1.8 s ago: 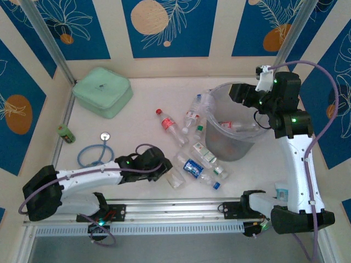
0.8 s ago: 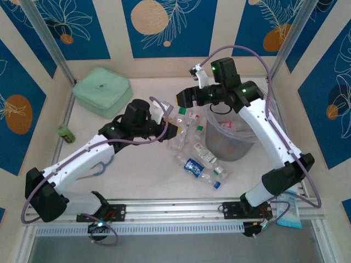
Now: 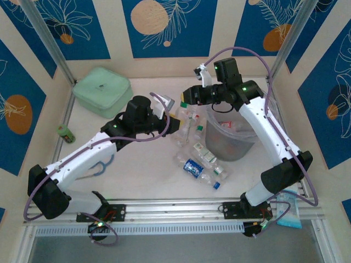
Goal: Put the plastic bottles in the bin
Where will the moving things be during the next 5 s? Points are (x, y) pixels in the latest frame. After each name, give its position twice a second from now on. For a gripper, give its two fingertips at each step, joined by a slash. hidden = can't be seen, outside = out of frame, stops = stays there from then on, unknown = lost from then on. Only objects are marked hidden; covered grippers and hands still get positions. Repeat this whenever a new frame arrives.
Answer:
clear bottle with green cap: (181, 124) (208, 94) (225, 111) (236, 123) (234, 126) (231, 125) (232, 123) (236, 121) (243, 119) (247, 118) hidden
cola bottle with red cap: (173, 128) (173, 128) (173, 128) (173, 128) (173, 128) (173, 128) (173, 128) (173, 128) (173, 128) (171, 125) (165, 117)
grey bin with plastic liner: (237, 121) (237, 121) (237, 121) (237, 121) (236, 122) (235, 121) (237, 118) (242, 116) (248, 114) (251, 112) (252, 112)
robot's left gripper: (176, 118)/(181, 121) (167, 118)/(181, 126) (167, 123)/(182, 130) (167, 126)/(182, 132) (167, 128)/(181, 134) (166, 129)/(181, 134) (159, 129)/(174, 131) (155, 132)/(171, 130) (158, 131)/(174, 125) (166, 137)/(179, 131) (169, 134)/(177, 130)
robot's right gripper: (183, 98)/(188, 98) (220, 67)/(227, 66) (239, 83)/(248, 83) (234, 112)/(242, 112) (231, 118)/(239, 117) (228, 112)/(242, 113) (225, 103)/(239, 105) (239, 98)/(252, 102) (248, 91)/(267, 98) (241, 82)/(260, 87) (233, 87)/(250, 91)

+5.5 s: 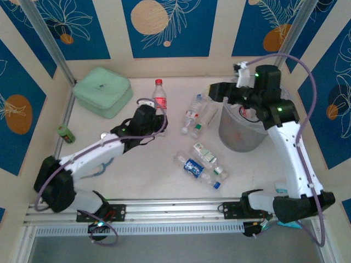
cola bottle with red cap: (160, 108) (164, 115) (184, 107) (215, 90) (245, 74) (253, 89) (251, 106) (250, 111) (246, 113) stops
robot's left gripper: (158, 119)/(164, 118) (158, 127)/(163, 129) (166, 129)/(170, 131) (161, 125)/(175, 131) (161, 127)/(175, 131) (162, 128)/(176, 131) (165, 129)/(179, 132) (167, 128)/(180, 131) (167, 128)/(181, 131) (168, 128)/(182, 130) (169, 130)/(184, 132)
robot's right gripper: (210, 89)/(223, 88) (171, 101)/(184, 99) (167, 99)/(176, 99) (176, 86)/(180, 86) (247, 52)/(255, 50) (254, 70)/(261, 69) (252, 95)/(258, 94) (249, 98)/(255, 98) (245, 101)/(258, 102) (249, 91)/(257, 93) (240, 99)/(245, 100)

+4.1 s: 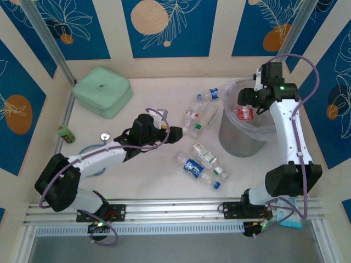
red-label bottle with white cap: (192, 113) (192, 113) (192, 113) (192, 113) (192, 113) (184, 108) (175, 104) (173, 103) (182, 109) (213, 96) (243, 83)
robot's left gripper: (168, 128)/(182, 130) (168, 128)/(182, 130) (171, 128)/(185, 130) (178, 116)/(192, 118) (180, 119)/(192, 122) (179, 118)/(186, 119) (162, 114)/(169, 115) (167, 119)/(172, 122) (172, 124)/(177, 128) (165, 120)/(179, 129) (165, 126)/(180, 132)
robot's right gripper: (244, 101)/(260, 102) (246, 92)/(252, 93) (241, 99)/(246, 100) (244, 92)/(258, 97) (238, 95)/(252, 101) (236, 98)/(250, 104) (204, 96)/(218, 97) (181, 93)/(195, 95) (184, 92)/(193, 94) (198, 80)/(205, 81) (253, 61)/(266, 60)

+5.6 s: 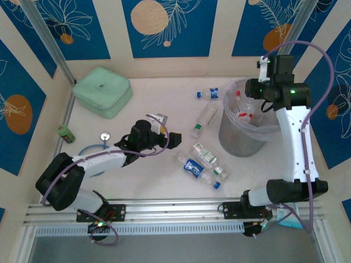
red-label bottle with white cap: (248, 106) (247, 113) (245, 115) stops
square bottle with green neck band: (205, 119) (205, 119) (205, 119) (205, 119) (205, 119) (205, 119) (205, 119) (205, 118) (205, 116) (196, 106) (180, 100)
robot's left gripper: (167, 129)/(181, 135) (171, 128)/(184, 133) (171, 128)/(185, 133) (171, 128)/(185, 133) (172, 130)/(186, 135) (179, 118)/(194, 123) (186, 120)/(200, 126) (190, 125)/(201, 130) (192, 127)/(198, 130) (184, 121)/(190, 123) (171, 119)/(176, 121)
robot's right gripper: (252, 88)/(263, 87) (244, 105)/(254, 105) (237, 101)/(256, 104) (246, 101)/(254, 103) (243, 102)/(253, 104) (241, 90)/(261, 94) (237, 96)/(259, 101) (238, 100)/(259, 105) (238, 100)/(260, 106) (236, 99)/(256, 104) (212, 85)/(228, 87)

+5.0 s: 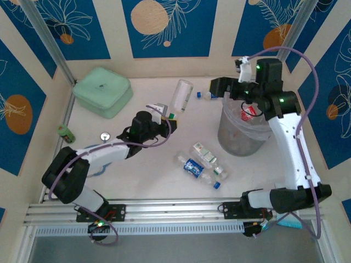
cola bottle with red cap: (248, 113) (248, 113) (248, 113) (248, 113) (248, 113) (247, 113) (246, 113) (246, 113) (230, 111) (203, 108) (176, 104)
square bottle with green neck band: (180, 100) (183, 100) (186, 101) (202, 83) (245, 71) (254, 101) (254, 111) (253, 111) (234, 109) (202, 107) (170, 105)
large Pepsi bottle with blue cap: (196, 170) (196, 170) (196, 170) (196, 170) (196, 170) (196, 170) (196, 170) (196, 170) (195, 172) (192, 176) (189, 179)
grey bin with plastic liner: (251, 116) (251, 116) (251, 116) (251, 116) (251, 116) (251, 116) (251, 116) (251, 116) (233, 113) (202, 111) (171, 108)
robot's left gripper: (171, 119)/(176, 121) (174, 118)/(179, 122) (178, 122)/(181, 125) (174, 119)/(184, 126) (175, 124)/(185, 130) (176, 125)/(186, 129) (175, 125)/(186, 129) (174, 116)/(187, 122) (168, 116)/(182, 120) (137, 113)/(152, 111) (117, 111)/(132, 108)
robot's right gripper: (211, 85)/(227, 86) (190, 87)/(206, 87) (193, 86)/(201, 87) (206, 68)/(216, 67) (254, 51)/(270, 50) (258, 86)/(271, 85) (251, 104)/(263, 105) (250, 104)/(262, 105) (238, 95)/(248, 96) (194, 91)/(202, 91) (160, 95)/(167, 93)

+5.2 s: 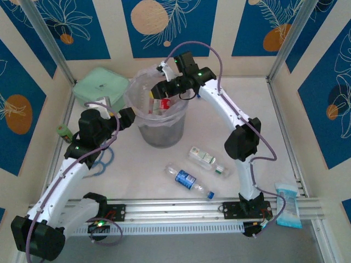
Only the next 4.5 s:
cola bottle with red cap: (165, 103) (159, 108) stops
square bottle with green neck band: (157, 104) (150, 108) stops
large Pepsi bottle with blue cap: (188, 181) (183, 190) (174, 203) (173, 204) (173, 202) (170, 179) (165, 142) (159, 104) (155, 87) (151, 83)
grey bin with plastic liner: (159, 107) (152, 111) stops
robot's left gripper: (116, 113)/(131, 109) (115, 114)/(130, 110) (115, 113)/(129, 107) (109, 113)/(123, 108) (107, 114)/(122, 108) (106, 114)/(121, 108) (95, 88)/(110, 83) (140, 59)/(152, 58) (152, 56)/(159, 55) (146, 49)/(155, 49)
robot's right gripper: (151, 96)/(158, 94) (145, 103)/(155, 98) (174, 137)/(187, 126) (168, 206)/(180, 189) (161, 203)/(170, 192) (169, 178)/(174, 172) (190, 108)/(195, 104) (162, 78)/(165, 74) (152, 79)/(155, 75) (155, 70)/(166, 60)

